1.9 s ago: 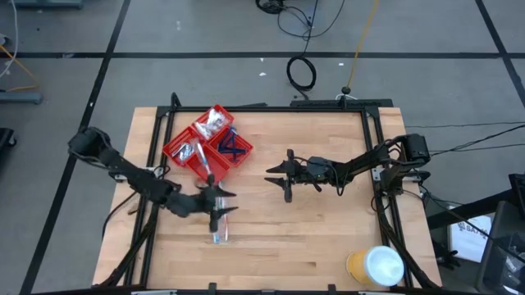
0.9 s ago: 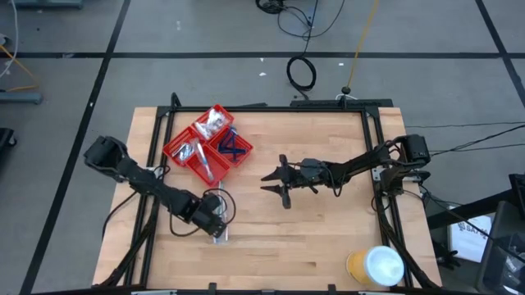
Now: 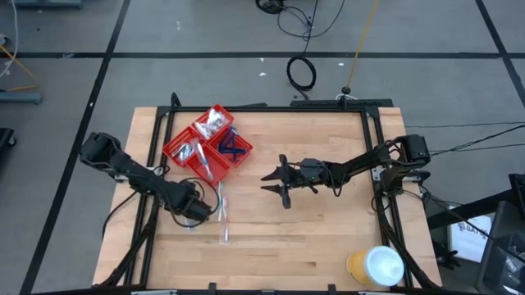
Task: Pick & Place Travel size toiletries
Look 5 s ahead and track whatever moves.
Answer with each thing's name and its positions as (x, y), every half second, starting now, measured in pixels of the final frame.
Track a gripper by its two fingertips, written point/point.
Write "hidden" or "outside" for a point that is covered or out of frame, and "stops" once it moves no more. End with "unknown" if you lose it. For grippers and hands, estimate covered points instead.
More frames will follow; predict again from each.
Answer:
wrapped blue toothbrush: (193, 206) hidden hidden hidden (199, 179) (201, 161) (202, 157) (204, 161) (203, 162) (206, 161) (207, 160)
robot's left gripper: (175, 207)/(184, 211) (177, 215)/(187, 216) (180, 215)/(189, 216) (187, 208)/(187, 208) (203, 180)/(204, 180) (207, 157)/(207, 157) (206, 156)/(210, 157) (202, 155)/(214, 157) (206, 161)/(219, 165) (215, 163)/(227, 168) (221, 177)/(232, 181)

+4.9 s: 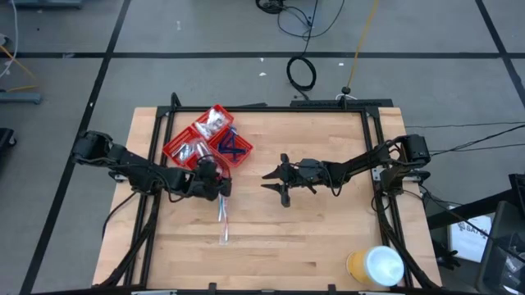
wrapped pink toothbrush: (225, 220) (225, 220) (225, 220) (225, 220) (225, 220) (225, 220) (226, 218) (226, 214) (229, 210) (227, 188) (214, 166)
robot's left gripper: (221, 173)/(232, 178) (225, 176)/(235, 181) (229, 182)/(237, 190) (213, 204)/(224, 213) (216, 210)/(227, 218) (218, 207)/(230, 214) (222, 211)/(233, 218) (222, 212)/(231, 218) (230, 215)/(231, 216) (241, 189)/(241, 189) (209, 157)/(210, 158)

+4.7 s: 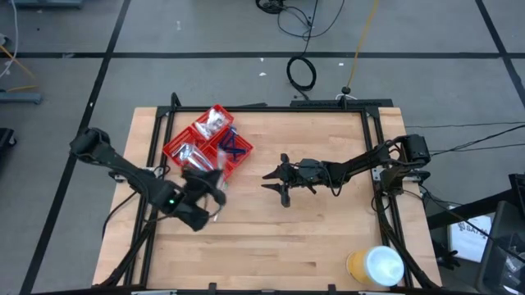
wrapped pink toothbrush: (221, 172) (210, 163) stops
teal and white toothbrush: (221, 202) (221, 202) (221, 202) (221, 202) (221, 202) (220, 201) (220, 200) (219, 195) (215, 180) (211, 165) (210, 159)
robot's left gripper: (225, 169)/(226, 170) (208, 156)/(208, 156) (206, 153)/(210, 154) (204, 154)/(214, 156) (233, 188)/(238, 201) (218, 199)/(227, 208) (214, 203)/(224, 209) (215, 205)/(216, 206) (241, 213)/(241, 214) (221, 162)/(221, 162) (209, 161)/(211, 161)

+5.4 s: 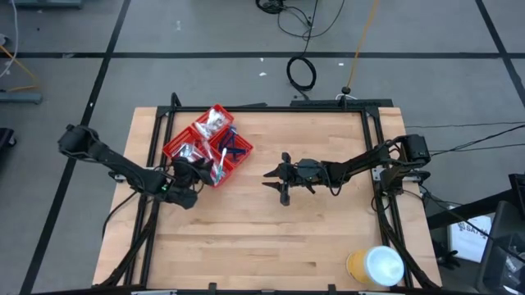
robot's left gripper: (206, 158)/(214, 160) (220, 177)/(220, 192) (207, 161)/(208, 178) (201, 159)/(201, 174) (205, 160)/(206, 174) stops
robot's right gripper: (262, 182)/(262, 176) (268, 179)/(268, 173) (297, 173)/(297, 166) (315, 172)/(314, 164) (321, 174)/(320, 168) (337, 175)/(336, 168) (336, 178)/(335, 172) (332, 182)/(331, 176) stops

